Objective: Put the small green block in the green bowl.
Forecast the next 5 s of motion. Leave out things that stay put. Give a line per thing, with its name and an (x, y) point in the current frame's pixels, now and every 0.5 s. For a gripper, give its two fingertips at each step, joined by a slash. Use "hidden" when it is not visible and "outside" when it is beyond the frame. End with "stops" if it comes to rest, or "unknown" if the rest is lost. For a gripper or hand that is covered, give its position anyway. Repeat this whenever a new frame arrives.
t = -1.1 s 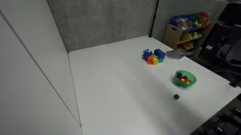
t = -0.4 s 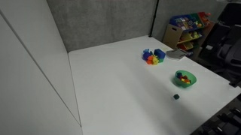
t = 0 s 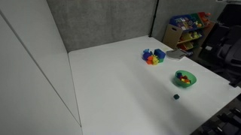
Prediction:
small green block: (176, 97) (176, 97) (176, 97) (176, 97) (176, 97) (176, 97) (176, 97) (176, 96) (178, 86) (179, 76) (181, 71)
gripper: (210, 53)/(205, 56) (196, 59)/(189, 63) (190, 70)/(180, 74) (185, 77)/(175, 81) (184, 83)/(173, 86) (185, 89)/(174, 92) (183, 94)/(173, 97) (180, 96)/(174, 99) (177, 93)/(174, 95) (176, 78)/(173, 79) (186, 67)/(183, 68)

